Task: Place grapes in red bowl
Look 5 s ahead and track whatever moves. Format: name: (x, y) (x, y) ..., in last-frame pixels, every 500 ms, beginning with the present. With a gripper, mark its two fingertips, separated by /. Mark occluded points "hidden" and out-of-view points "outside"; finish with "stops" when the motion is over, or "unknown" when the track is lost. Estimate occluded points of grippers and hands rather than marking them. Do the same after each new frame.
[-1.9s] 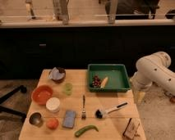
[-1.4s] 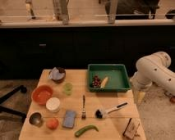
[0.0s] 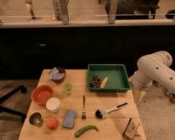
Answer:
robot's right gripper: (135, 102)/(129, 83) (128, 100)/(118, 82) (119, 98)/(105, 82) (113, 97)/(99, 83) (114, 97)/(99, 83) (111, 90)/(96, 80) (107, 83)/(90, 79) (104, 80)/(87, 78) (104, 80)/(87, 78) (105, 78)/(88, 76) (104, 77)/(88, 76)

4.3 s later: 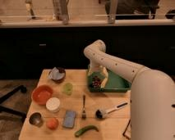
bunch of purple grapes: (96, 82) (96, 82) (96, 82) (96, 82) (96, 82) (96, 82) (96, 82) hidden (97, 81) (97, 80) (97, 78)
robot's right gripper: (105, 79)/(89, 77) (103, 77)/(87, 76) (103, 78)/(89, 77) (104, 78)/(92, 77) (105, 78)/(90, 78) (105, 79)/(91, 79) (102, 81)/(93, 81) (100, 83)/(94, 83) (97, 81)/(96, 81) (97, 78)/(96, 78) (96, 76)/(95, 76)

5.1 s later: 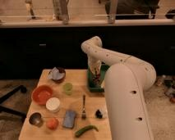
bunch of purple grapes: (97, 78) (93, 77) (85, 78) (84, 78) (81, 79) (71, 79) (63, 84) (56, 89) (52, 90) (48, 92) (45, 93)
robot's right gripper: (96, 75)/(95, 75) (92, 75)/(91, 75) (84, 76)/(83, 76) (84, 76)/(83, 76) (80, 77)/(79, 77) (68, 77)/(67, 78) (61, 81)/(60, 81) (53, 86)/(52, 87) (49, 88)/(48, 88) (45, 90)/(44, 90) (42, 91)/(41, 92)

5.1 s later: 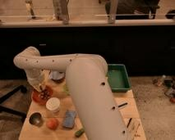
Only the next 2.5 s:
robot's right gripper: (42, 92)/(41, 92) (39, 92)/(38, 93) (39, 92)/(38, 93) (40, 92)/(38, 93) (45, 89)/(32, 96) (47, 87)/(30, 97)

